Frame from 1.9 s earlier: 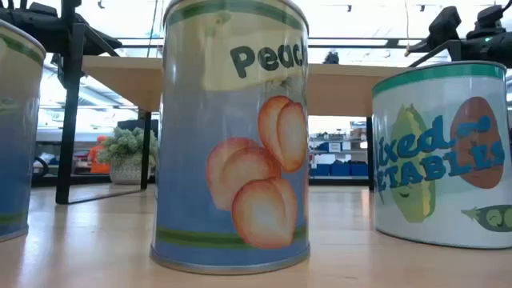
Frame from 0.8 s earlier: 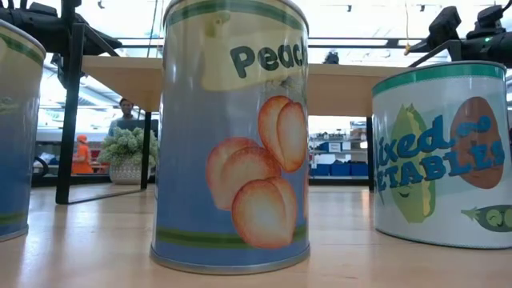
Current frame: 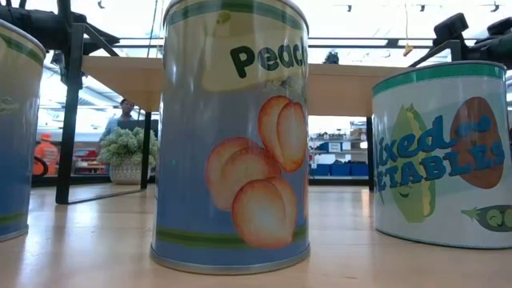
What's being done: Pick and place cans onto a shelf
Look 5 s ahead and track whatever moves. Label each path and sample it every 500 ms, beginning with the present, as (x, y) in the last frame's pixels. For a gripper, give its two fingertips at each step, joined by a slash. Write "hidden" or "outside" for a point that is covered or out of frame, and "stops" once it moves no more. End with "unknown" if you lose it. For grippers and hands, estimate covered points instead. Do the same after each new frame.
robot's left gripper: (121, 38)/(121, 37) (122, 32)/(122, 31) (119, 9)/(118, 5) (114, 5)/outside outside outside outside outside outside outside outside
robot's right gripper: (420, 61)/(432, 89) (428, 64)/(442, 91) (424, 56)/(433, 86) (411, 34)/(411, 67) outside/(399, 34) outside/(368, 18) outside outside outside outside outside

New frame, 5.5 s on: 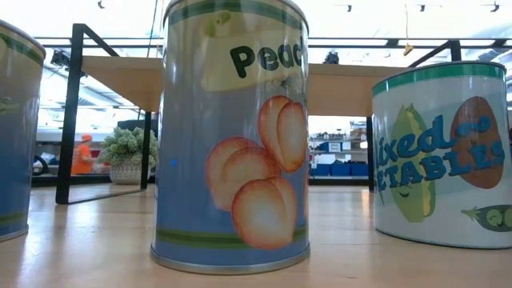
blue peaches can: (233, 134) (233, 134) (233, 134) (233, 134) (233, 134) (233, 134) (233, 134) (231, 130) (228, 58) (243, 16) (279, 5)
robot's right gripper: outside outside outside outside outside/(173, 27) outside/(187, 38) (262, 35)/(207, 83) (261, 75)/(216, 98) outside/(213, 16) outside outside

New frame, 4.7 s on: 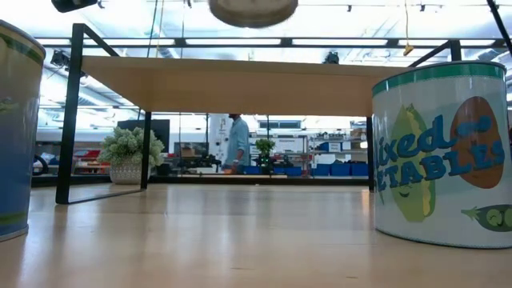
blue peaches can: (253, 5) (297, 6) (326, 16) (333, 38) (340, 61) stops
robot's right gripper: outside outside outside/(326, 14) (333, 60)/(341, 70) (333, 62)/(339, 72) (338, 61)/(344, 75) (342, 51)/(348, 68) (343, 44)/(349, 63) (342, 24)/(348, 45) outside outside

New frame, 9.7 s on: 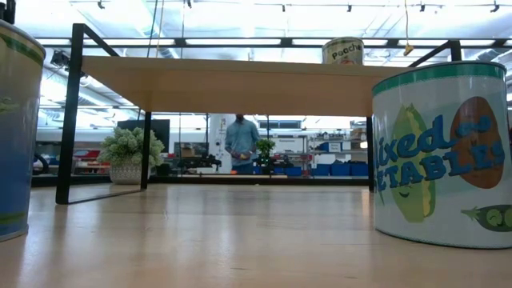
green oranges can: hidden hidden hidden hidden hidden (310, 15) (277, 27) (280, 28) (284, 28) stops
robot's left gripper: outside outside outside outside outside (291, 20)/outside (277, 40)/(278, 13) (287, 40)/(290, 11) (311, 18)/outside outside (235, 31)/(229, 8)

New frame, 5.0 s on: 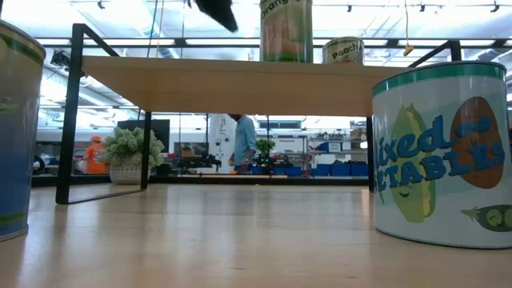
green oranges can: (286, 29) (321, 32) (324, 33) (338, 34) (354, 34) (368, 35) (376, 36) stops
robot's left gripper: (235, 31)/(229, 8) (267, 53)/(272, 38) (292, 55)/(302, 43) (305, 51)/(314, 41) (311, 52)/(318, 41) (336, 43)/(346, 34) (303, 8)/outside outside outside outside outside
robot's right gripper: outside outside outside outside outside outside outside outside (308, 32)/(324, 51) (319, 56)/(336, 72) (328, 48)/(343, 65)

